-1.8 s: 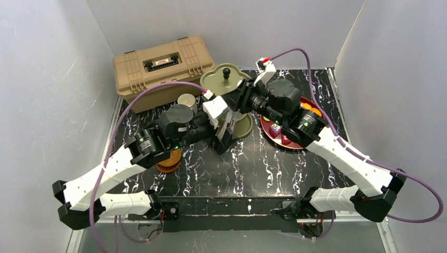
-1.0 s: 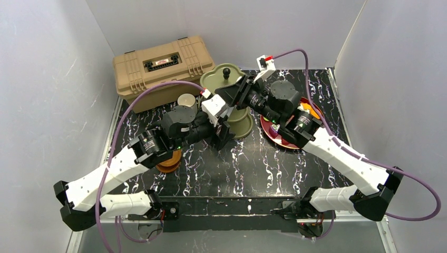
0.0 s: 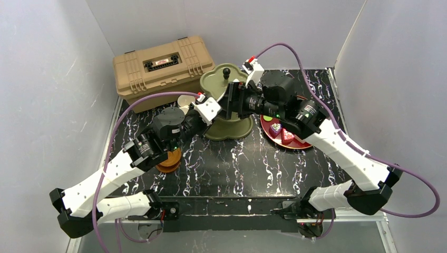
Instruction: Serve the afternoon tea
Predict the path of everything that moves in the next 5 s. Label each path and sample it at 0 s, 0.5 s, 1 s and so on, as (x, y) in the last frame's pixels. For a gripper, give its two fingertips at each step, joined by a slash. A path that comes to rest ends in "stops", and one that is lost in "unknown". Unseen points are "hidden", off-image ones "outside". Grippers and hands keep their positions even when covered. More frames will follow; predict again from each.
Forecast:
white-handled metal tongs: (216, 115) (216, 115) (216, 115) (238, 117) (269, 120) (280, 122) (280, 125) (281, 126) (281, 126) (283, 125) (276, 115)
purple cake slice: (275, 130) (275, 130) (275, 130) (275, 130) (275, 130) (275, 130) (275, 130) (276, 130) (276, 130) (278, 128) (268, 121)
robot's left gripper: (214, 110)/(217, 114) (214, 110)/(217, 114) (212, 109)/(217, 115) (207, 100)/(224, 123) (194, 91)/(215, 111) (191, 95)/(211, 111) (190, 92)/(210, 108) stops
robot's right gripper: (210, 110)/(225, 107) (210, 105)/(223, 102) (211, 101)/(216, 99) (228, 107)/(234, 105) (270, 112)/(277, 111) (278, 108)/(285, 109) (278, 107)/(290, 108) (276, 108)/(287, 110) (279, 110)/(287, 112) (280, 111)/(288, 113) (272, 100)/(281, 99)

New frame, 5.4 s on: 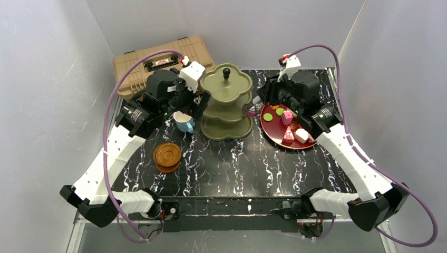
white-handled metal tongs: (261, 99) (249, 102) (247, 100) (246, 101) (247, 101) (251, 100) (258, 106) (260, 110) (259, 110) (253, 111) (245, 111)
purple cake slice: (250, 112) (241, 113) (239, 111) (237, 111) (235, 110) (233, 110) (233, 110) hidden hidden hidden hidden
robot's left gripper: (186, 90)/(207, 104) (185, 90)/(206, 104) (185, 90)/(206, 103) (184, 90)/(206, 103) (184, 90)/(206, 103) (185, 90)/(206, 104) (203, 102)/(218, 122) (239, 104)/(253, 127) (247, 117)/(252, 126) (245, 119)/(248, 123) (238, 117)/(241, 120)
robot's right gripper: (257, 91)/(264, 89) (245, 90)/(252, 88) (244, 92)/(251, 89) (245, 92)/(252, 90) (247, 88)/(251, 87) (251, 82)/(255, 81) (260, 85)/(265, 84) (258, 90)/(263, 90) (257, 91)/(261, 91) (254, 92)/(258, 92) (251, 93)/(269, 92)

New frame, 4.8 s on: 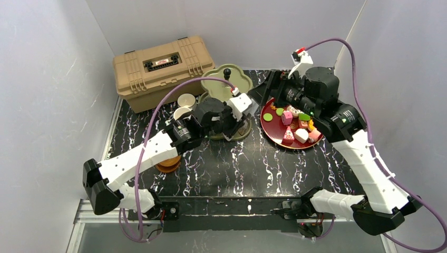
white-handled metal tongs: (246, 113) (244, 107) (244, 110) (246, 113) (276, 120) (286, 124) (290, 127) (289, 129) (288, 129) stops
robot's left gripper: (241, 119)/(244, 122) (239, 114)/(242, 117) (241, 113)/(244, 117) (240, 106)/(250, 119) (229, 101)/(245, 119) (219, 89)/(237, 106) (214, 92)/(232, 109) stops
robot's right gripper: (249, 91)/(267, 91) (246, 100)/(263, 99) (241, 102)/(254, 104) (246, 101)/(253, 101) (275, 108)/(283, 109) (292, 113)/(299, 114) (294, 110)/(302, 112) (293, 111)/(303, 113) (291, 112)/(302, 115) (287, 115)/(297, 117) (286, 115)/(295, 117)

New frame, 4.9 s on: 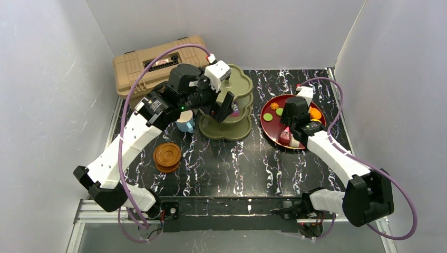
white-handled metal tongs: (287, 129) (280, 117) (271, 107) (260, 116) (258, 117) (257, 118) stops
red cake slice: (284, 136) (275, 124) (265, 114) (252, 124) (248, 125) (244, 126) stops
robot's left gripper: (216, 94)/(233, 110) (214, 93)/(231, 109) (211, 92)/(229, 108) (210, 92)/(228, 108) stops
robot's right gripper: (286, 115)/(295, 117) (284, 106)/(293, 107) (267, 95)/(276, 96) (254, 107)/(262, 108) (256, 109)/(263, 111) (253, 110)/(260, 112) (251, 109)/(261, 112) (259, 105)/(266, 107) (254, 108)/(261, 110) (252, 107)/(261, 110) (256, 106)/(263, 108)

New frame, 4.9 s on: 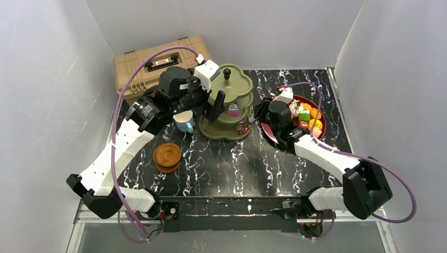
white-handled metal tongs: (254, 119) (252, 120) (254, 123) (263, 123) (272, 121) (277, 118) (282, 114) (267, 112) (249, 110) (242, 112) (243, 113)
robot's left gripper: (206, 93)/(225, 108) (207, 93)/(226, 108) (207, 93)/(226, 108) (209, 95)/(227, 110) (240, 119)/(250, 143) (263, 115)/(273, 137) (268, 105)/(277, 125) (267, 111)/(270, 116) (254, 110)/(257, 114) (250, 112)/(254, 116) (249, 112)/(253, 115)
robot's right gripper: (256, 107)/(262, 108) (256, 104)/(265, 107) (261, 105)/(266, 106) (269, 106)/(274, 108) (285, 89)/(290, 91) (282, 95)/(287, 96) (286, 93)/(290, 96) (288, 94)/(292, 97) (279, 84)/(294, 91) (262, 89)/(276, 93) (257, 94)/(267, 95)

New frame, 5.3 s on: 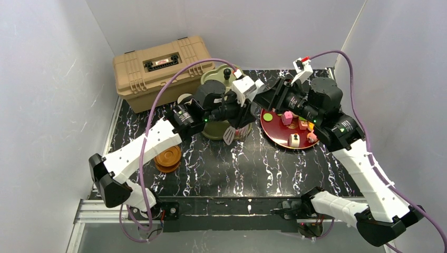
white-handled metal tongs: (244, 113) (248, 114) (254, 107) (254, 108) (251, 105) (251, 109) (250, 109) (262, 109) (292, 118) (296, 133) (296, 134)
robot's left gripper: (253, 114)/(256, 118) (248, 109)/(262, 124) (245, 108)/(254, 121) (247, 109)/(250, 113) (243, 104)/(246, 108) (246, 108)/(249, 112) (245, 106)/(248, 110) (239, 98)/(253, 118) (218, 94)/(236, 109) (207, 98)/(226, 109) (207, 97)/(225, 109)
robot's right gripper: (253, 96)/(259, 97) (260, 98)/(260, 98) (268, 95)/(268, 95) (267, 95)/(268, 96) (259, 96)/(268, 99) (248, 98)/(259, 101) (249, 97)/(253, 98) (266, 97)/(272, 98) (292, 108)/(300, 109) (299, 115)/(308, 116) (298, 114)/(309, 116)

